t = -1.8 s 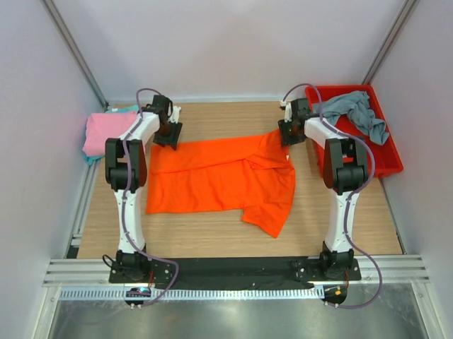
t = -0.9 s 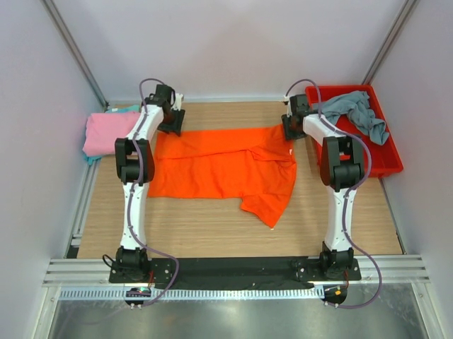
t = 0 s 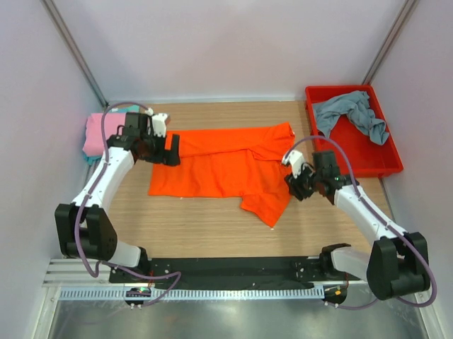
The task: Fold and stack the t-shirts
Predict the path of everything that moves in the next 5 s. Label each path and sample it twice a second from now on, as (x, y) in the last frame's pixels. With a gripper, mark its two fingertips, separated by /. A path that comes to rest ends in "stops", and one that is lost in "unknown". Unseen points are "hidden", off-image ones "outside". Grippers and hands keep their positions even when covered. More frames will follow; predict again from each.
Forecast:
orange t-shirt: (229, 168) (229, 168) (229, 168) (229, 168) (229, 168) (229, 168) (229, 168) (229, 168) (229, 168) (228, 162) (226, 155)
robot's left gripper: (158, 157)/(179, 161) (158, 161)/(179, 159) (144, 168)/(167, 166) (144, 167)/(166, 166) (143, 175)/(164, 174) (143, 178)/(164, 177) (136, 187)/(154, 188) (141, 193)/(153, 194) (149, 193)/(149, 193) (152, 192)/(152, 192) (151, 169)/(151, 169)
robot's right gripper: (289, 192)/(295, 184) (273, 218)/(277, 203) (268, 234)/(269, 219) (266, 226)/(266, 215) (272, 228)/(273, 216) (272, 223)/(273, 220) (277, 219)/(277, 219) (278, 217)/(278, 217) (279, 217)/(279, 217) (286, 201)/(286, 201) (285, 159)/(285, 159)

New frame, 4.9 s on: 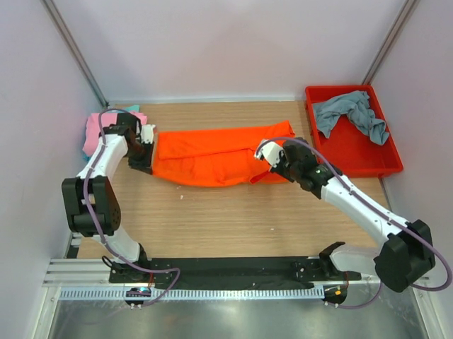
orange t-shirt: (226, 155) (226, 151) (226, 146) (225, 142) (225, 142) (225, 142) (225, 143) (227, 153) (226, 159) (224, 162) (224, 163)
robot's left gripper: (151, 173)/(151, 173) (154, 152)/(154, 152) (156, 146)/(156, 146) (149, 147)/(160, 147) (159, 138)/(176, 139) (166, 145)/(181, 147) (163, 154)/(183, 157) (173, 179)/(193, 188) (180, 193)/(199, 206) (173, 166)/(193, 182) (159, 178)/(173, 199)
robot's right gripper: (285, 166)/(285, 166) (281, 136)/(281, 136) (273, 122)/(273, 122) (271, 117)/(276, 111) (268, 117)/(280, 110) (262, 138)/(272, 134) (259, 141)/(270, 138) (260, 142)/(271, 138) (259, 125)/(270, 120) (265, 126)/(277, 122) (261, 137)/(272, 135)

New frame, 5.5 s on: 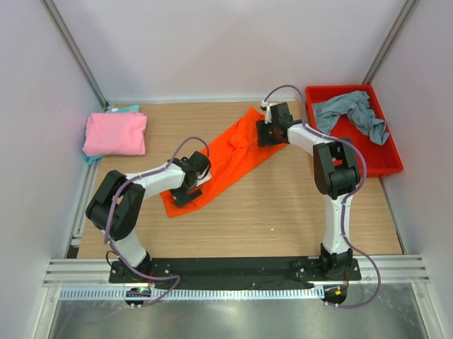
orange t-shirt: (224, 163) (228, 162) (239, 166) (244, 168) (244, 168) (244, 168) (244, 168) (244, 169) (245, 174) stops
robot's left gripper: (163, 181)/(175, 202) (196, 192)/(199, 216) (240, 194)/(242, 218) (244, 182)/(252, 207) (191, 183)/(209, 187) (198, 207)/(213, 208) (203, 209)/(213, 209) (210, 215)/(211, 215) (220, 228)/(221, 228) (213, 207)/(228, 214) (206, 214)/(221, 215)
robot's right gripper: (258, 145)/(269, 142) (253, 131)/(264, 129) (251, 124)/(262, 123) (272, 127)/(284, 128) (268, 163)/(278, 166) (265, 191)/(276, 198) (261, 163)/(271, 168) (265, 142)/(275, 147) (263, 129)/(273, 134) (279, 145)/(291, 151) (273, 201)/(283, 209)

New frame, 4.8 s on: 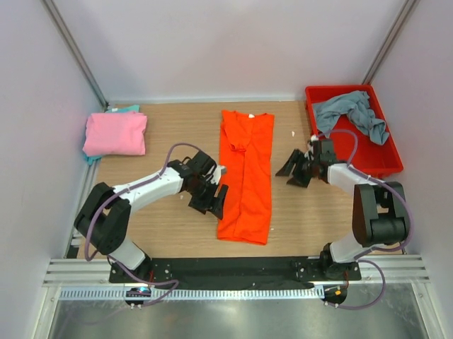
orange t-shirt: (246, 177) (246, 177) (246, 177) (246, 177) (246, 170) (247, 155) (247, 145) (246, 141) stops
robot's left gripper: (207, 213)/(222, 217) (209, 217)/(222, 217) (214, 224)/(225, 223) (219, 233)/(226, 233) (223, 230)/(223, 230) (222, 190)/(223, 190) (226, 164)/(227, 164) (231, 141)/(231, 141) (212, 151)/(224, 151) (208, 168)/(222, 166) (213, 171)/(225, 166)
robot's right gripper: (277, 175)/(287, 182) (267, 224)/(279, 232) (266, 230)/(276, 237) (263, 233)/(270, 238) (264, 231)/(264, 231) (266, 187)/(266, 187) (267, 160)/(267, 160) (263, 143)/(263, 143) (267, 142)/(273, 145) (267, 159)/(273, 162) (265, 171)/(272, 176)

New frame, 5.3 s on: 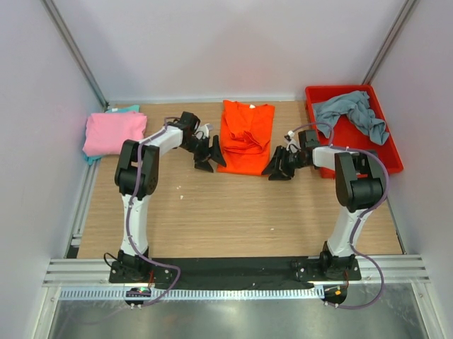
orange t-shirt: (246, 139) (246, 139) (245, 138) (244, 138) (239, 141) (236, 156) (234, 157) (234, 147) (234, 147) (233, 147) (231, 149)
robot's left gripper: (214, 171)/(226, 166) (218, 170)/(228, 164) (222, 170)/(225, 168) (224, 170)/(224, 170) (222, 150)/(222, 150) (216, 159)/(217, 159) (215, 134)/(216, 133) (204, 133)/(215, 133) (200, 145)/(209, 141) (210, 147)/(216, 141) (217, 149)/(217, 149)
robot's right gripper: (262, 174)/(269, 179) (259, 174)/(265, 178) (261, 176)/(263, 177) (265, 172)/(265, 172) (269, 155)/(269, 155) (268, 154)/(268, 154) (259, 132)/(259, 132) (254, 129)/(263, 130) (246, 147)/(254, 149) (242, 150)/(249, 152) (247, 149)/(255, 150)

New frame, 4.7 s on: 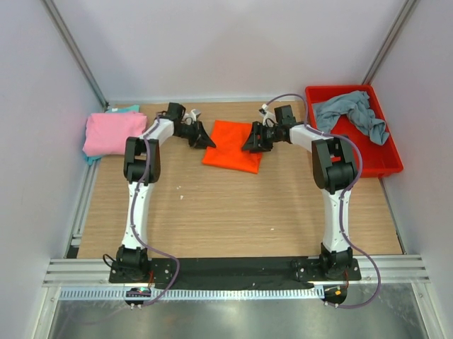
orange t-shirt: (233, 147) (228, 151) (185, 143) (151, 138) (139, 129) (128, 124) (120, 127) (116, 133) (112, 134) stops
robot's left gripper: (215, 147)/(216, 146) (211, 148)/(211, 148) (173, 139)/(173, 139) (143, 127)/(143, 127) (134, 123)/(134, 123) (114, 112)/(115, 112) (98, 126)/(98, 126) (78, 124)/(93, 125) (108, 126)/(135, 126) (162, 145)/(179, 146) (171, 154)/(190, 167)
robot's right gripper: (242, 150)/(249, 152) (261, 137)/(274, 135) (291, 141)/(314, 132) (297, 154)/(321, 146) (299, 155)/(321, 148) (300, 153)/(322, 147) (300, 155)/(322, 149) (303, 154)/(325, 150) (309, 153)/(334, 150) (319, 162)/(346, 164) (323, 157)/(350, 161)

